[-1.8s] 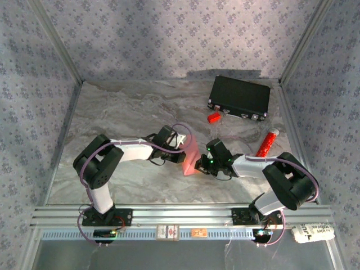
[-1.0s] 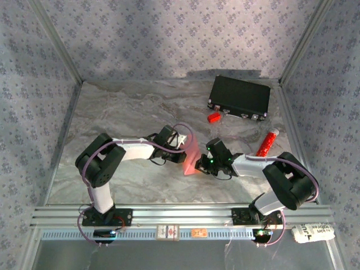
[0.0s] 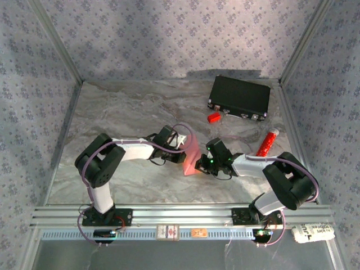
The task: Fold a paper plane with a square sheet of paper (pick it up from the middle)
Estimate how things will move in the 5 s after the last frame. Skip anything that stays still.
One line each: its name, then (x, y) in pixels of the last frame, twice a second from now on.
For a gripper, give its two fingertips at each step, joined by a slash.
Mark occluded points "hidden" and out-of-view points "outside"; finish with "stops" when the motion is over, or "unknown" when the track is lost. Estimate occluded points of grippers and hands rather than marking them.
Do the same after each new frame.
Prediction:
robot's right gripper: (196, 168)/(196, 168) (196, 167)/(196, 168) (187, 167)/(187, 167) (183, 168)/(183, 168) (184, 170)/(184, 170) (183, 173)/(183, 173) (186, 163)/(186, 163) (188, 166)/(188, 166) (189, 158)/(190, 158) (191, 162)/(191, 162) (194, 156)/(194, 156)

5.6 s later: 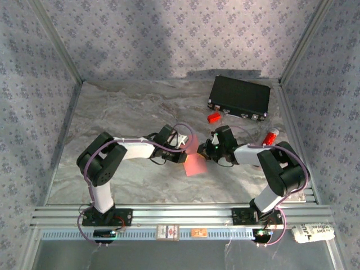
robot's left gripper: (186, 159)/(186, 159) (187, 159)/(187, 159) (187, 159)/(187, 159) (187, 159)/(187, 159) (182, 155)/(189, 156) (195, 158)/(196, 158) (194, 168)/(195, 168) (190, 173)/(191, 173) (189, 165)/(189, 165) stops
robot's right gripper: (197, 152)/(197, 152) (199, 153)/(199, 153) (199, 151)/(199, 151) (196, 152)/(196, 152) (197, 155)/(197, 155) (196, 155)/(197, 155) (196, 155)/(197, 155) (196, 155)/(196, 155) (196, 155)/(196, 155) (197, 155)/(197, 155) (192, 158)/(192, 158)

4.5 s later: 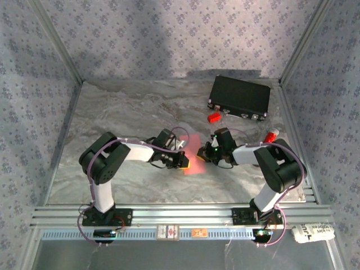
robot's left gripper: (189, 167)/(189, 167) (189, 167)/(189, 167) (189, 167)/(189, 167) (189, 162)/(189, 162) (194, 157)/(194, 157) (190, 166)/(190, 166) (190, 166)/(190, 166) (190, 164)/(190, 164) (189, 156)/(189, 156) (188, 159)/(188, 159) (188, 159)/(188, 159)
robot's right gripper: (197, 155)/(197, 155) (192, 159)/(193, 159) (197, 152)/(198, 153) (199, 153)/(199, 153) (195, 155)/(195, 156) (195, 156)/(195, 156) (198, 151)/(198, 151) (200, 146)/(201, 146) (200, 160)/(204, 163) (198, 163)/(204, 167) (194, 159)/(200, 164)

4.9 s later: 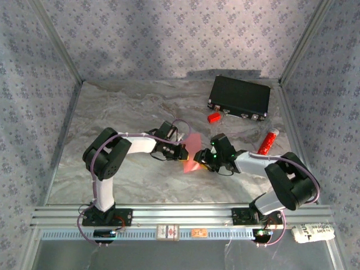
pink sheet of paper: (192, 152) (192, 153) (192, 153) (193, 153) (207, 149) (206, 151) (200, 155) (200, 155) (195, 155) (189, 154) (188, 154)
robot's left gripper: (188, 159)/(188, 159) (188, 159)/(188, 159) (188, 159)/(188, 159) (186, 159)/(188, 159) (170, 148)/(176, 147) (138, 146)/(145, 142) (133, 146)/(140, 144) (160, 149)/(166, 148) (173, 154)/(178, 151) (175, 155)/(180, 153) (176, 158)/(180, 155)
robot's right gripper: (195, 160)/(201, 164) (196, 152)/(202, 157) (196, 151)/(200, 154) (198, 151)/(199, 151) (204, 134)/(206, 134) (202, 144)/(203, 143) (181, 150)/(187, 149) (207, 156)/(210, 157) (200, 156)/(202, 157) (192, 156)/(193, 157) (192, 156)/(193, 158)

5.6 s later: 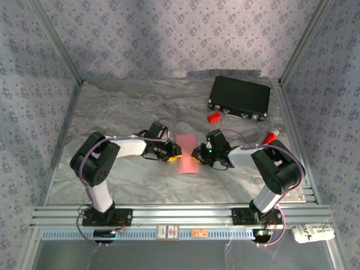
robot's left gripper: (177, 158)/(182, 155) (180, 157)/(185, 154) (181, 155)/(187, 151) (180, 152)/(186, 148) (182, 151)/(183, 151) (178, 153)/(178, 153) (177, 153)/(177, 153) (177, 152)/(177, 152) (177, 152)/(177, 152) (177, 152)/(177, 152) (172, 155)/(176, 151)
robot's right gripper: (192, 156)/(193, 158) (192, 156)/(193, 157) (192, 156)/(193, 158) (192, 156)/(193, 158) (191, 155)/(193, 157) (192, 151)/(199, 154) (179, 170)/(189, 162) (176, 177)/(183, 165) (178, 172)/(182, 166) (181, 170)/(182, 167) (180, 169)/(181, 168)

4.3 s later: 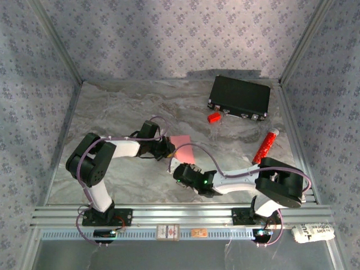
pink sheet of paper: (183, 155) (183, 155) (180, 156) (177, 159) (176, 162) stops
robot's left gripper: (177, 152)/(177, 152) (176, 153)/(177, 152) (166, 145)/(172, 141) (174, 139)/(176, 137) (177, 150)/(178, 150) (177, 150)/(178, 150) (177, 151)/(178, 150) (177, 151)/(178, 150) (177, 150)/(178, 150) (173, 147)/(176, 145) (169, 140)/(171, 139)
robot's right gripper: (180, 170)/(182, 167) (181, 169)/(182, 168) (179, 169)/(179, 169) (171, 174)/(171, 174) (169, 173)/(169, 173) (176, 168)/(176, 168) stops

